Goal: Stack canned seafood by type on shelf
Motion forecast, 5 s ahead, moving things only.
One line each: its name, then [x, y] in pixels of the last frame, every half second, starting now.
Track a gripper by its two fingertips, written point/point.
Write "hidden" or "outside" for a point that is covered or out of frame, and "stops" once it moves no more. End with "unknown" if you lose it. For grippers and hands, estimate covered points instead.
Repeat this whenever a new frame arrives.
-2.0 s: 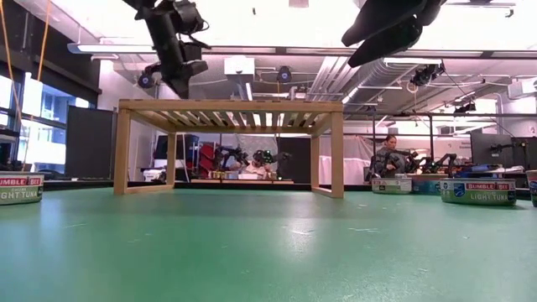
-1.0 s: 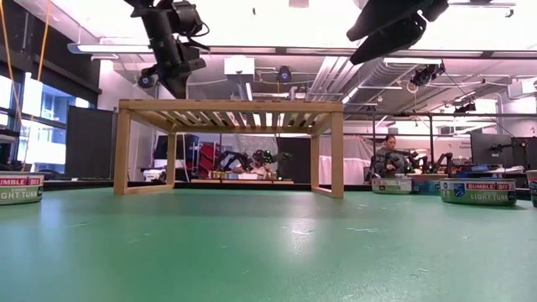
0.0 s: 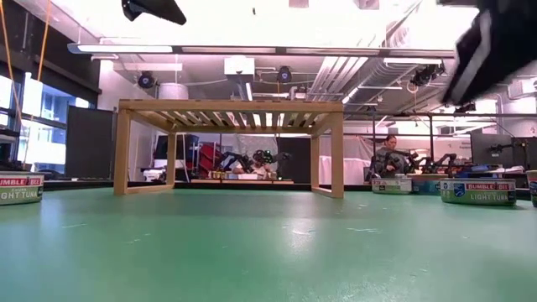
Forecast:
green Bumble Bee tuna can: [478, 191] [475, 191] [432, 194] [410, 196] [401, 197] [374, 198] [364, 192] [355, 81] [281, 48] hidden hidden
robot's left gripper: [187, 22]/[187, 22] outside [215, 26]/[215, 26] [247, 79]/[247, 79] [318, 168]/[318, 168] [325, 198]/[325, 198] [307, 195]/[307, 195] [224, 130]/[224, 130] [207, 127]/[207, 127] [230, 86]/[230, 86] [230, 59]/[230, 59]
robot's right gripper: [455, 104]/[442, 104] [463, 168]/[460, 163] [412, 119]/[408, 155] [460, 109]/[427, 136] [455, 201]/[414, 196] [379, 212]/[353, 210] [374, 202]/[354, 206] [373, 86]/[348, 124] [267, 31]/[279, 49] [257, 95]/[272, 102] [258, 102]/[276, 109]

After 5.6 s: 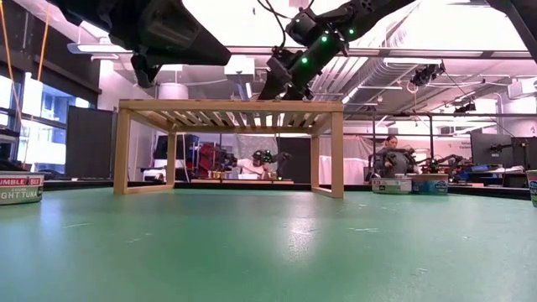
robot's left gripper: [231, 60]/[231, 60] [233, 61]/[233, 61] [253, 33]/[253, 33] [236, 23]/[236, 23] [201, 6]/[201, 6] [198, 5]/[198, 5] [196, 2]/[196, 2] outside [103, 6]/[103, 6] [158, 61]/[158, 61] [192, 78]/[192, 78]
robot's right gripper: [259, 102]/[275, 110] [257, 100]/[274, 109] [266, 99]/[281, 108] [260, 84]/[272, 94] [264, 108]/[270, 112] [269, 110]/[274, 113] [271, 101]/[276, 103] [276, 61]/[278, 63] [334, 51]/[332, 55] [523, 108]/[521, 112] outside

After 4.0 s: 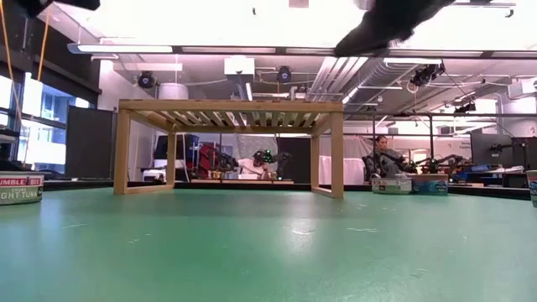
blue Wild Planet salmon can: [534, 189] [534, 189] [534, 189] [534, 189] [505, 189] [442, 191] [411, 191] [392, 191] [384, 191] [378, 191] [359, 192]
robot's left gripper: [103, 6]/[103, 6] [158, 61]/[158, 61] [192, 78]/[192, 78] [195, 77]/[195, 77] [196, 77]/[196, 77] [194, 79]/[194, 79] [195, 78]/[195, 78] [195, 79]/[195, 79] [230, 108]/[230, 108] [314, 165]/[314, 165] [311, 186]/[311, 186]
robot's right gripper: [334, 51]/[332, 55] [523, 108]/[521, 112] outside [535, 159]/[535, 158] [490, 176]/[490, 176] [389, 95]/[387, 97] [412, 166]/[410, 169] [366, 119]/[364, 122] [494, 209]/[462, 206] [424, 170]/[392, 173] [373, 194]/[343, 188]

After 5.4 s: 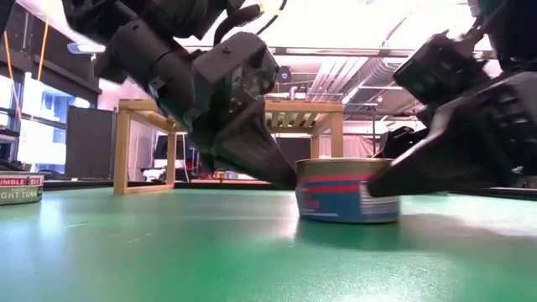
blue Wild Planet salmon can: [347, 190] [385, 163] [394, 163] [385, 164] [395, 165] [406, 163] [461, 154] [461, 167] [422, 164] [376, 190] [376, 190]
robot's left gripper: [297, 181]/[297, 181] [181, 140]/[181, 140] [165, 119]/[165, 119] [229, 88]/[229, 88] [294, 85]/[294, 85] [347, 109]/[347, 109] [470, 110]/[470, 110] [443, 143]/[443, 143] [440, 126]/[440, 126] [429, 122]/[429, 122] [307, 147]/[307, 147]
robot's right gripper: [368, 189]/[344, 190] [376, 79]/[345, 114] [377, 51]/[341, 85] [341, 23]/[304, 73] [437, 77]/[393, 109] [484, 110]/[454, 148] outside/[506, 158] outside/[491, 149] [531, 172]/[476, 169] [495, 211]/[451, 206] [453, 209]/[437, 215]

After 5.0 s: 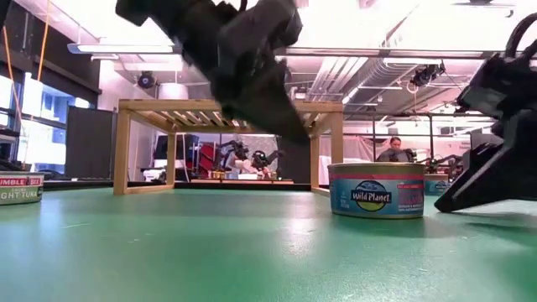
blue Wild Planet salmon can: [376, 190] [373, 190] [357, 191] [324, 192] [297, 192] [268, 185] [237, 191] [237, 191] [245, 177] [241, 185] [236, 190]
robot's left gripper: [307, 147]/[307, 147] [311, 188]/[311, 188] [314, 192]/[314, 192] [299, 175]/[299, 175] [213, 178]/[213, 178] [239, 155]/[239, 155] [271, 144]/[271, 144] [149, 171]/[149, 171] [232, 208]/[232, 208] [215, 209]/[215, 209] [164, 211]/[164, 211]
robot's right gripper: [453, 209]/[437, 215] [426, 202]/[396, 200] [407, 183]/[360, 186] [344, 226]/[311, 215] [328, 213]/[305, 206] [303, 161]/[282, 171] [266, 172]/[255, 173] [266, 178]/[257, 178] [254, 163]/[252, 168] [272, 200]/[267, 195] [289, 216]/[280, 207]

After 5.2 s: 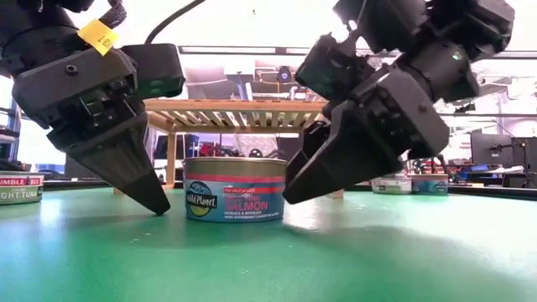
blue Wild Planet salmon can: [235, 190] [236, 187] [246, 186] [260, 190] [265, 188] [264, 186] [254, 189] [237, 190] [242, 191] [243, 187] [232, 177]
robot's left gripper: [165, 212]/[165, 212] [173, 207]/[173, 207] [209, 190]/[209, 190] [207, 191]/[207, 191] [225, 179]/[225, 179] [237, 192]/[237, 192] [185, 184]/[185, 184] [182, 162]/[182, 162] [203, 164]/[203, 164] [215, 160]/[215, 160] [141, 153]/[141, 153]
robot's right gripper: [287, 200]/[274, 197] [260, 169]/[244, 167] [244, 157]/[235, 162] [318, 155]/[308, 162] [298, 180]/[283, 184] [277, 179]/[266, 183] [276, 181]/[268, 184] [272, 181]/[263, 188] [255, 188]/[238, 193] [252, 185]/[242, 189] [246, 183]/[242, 186]

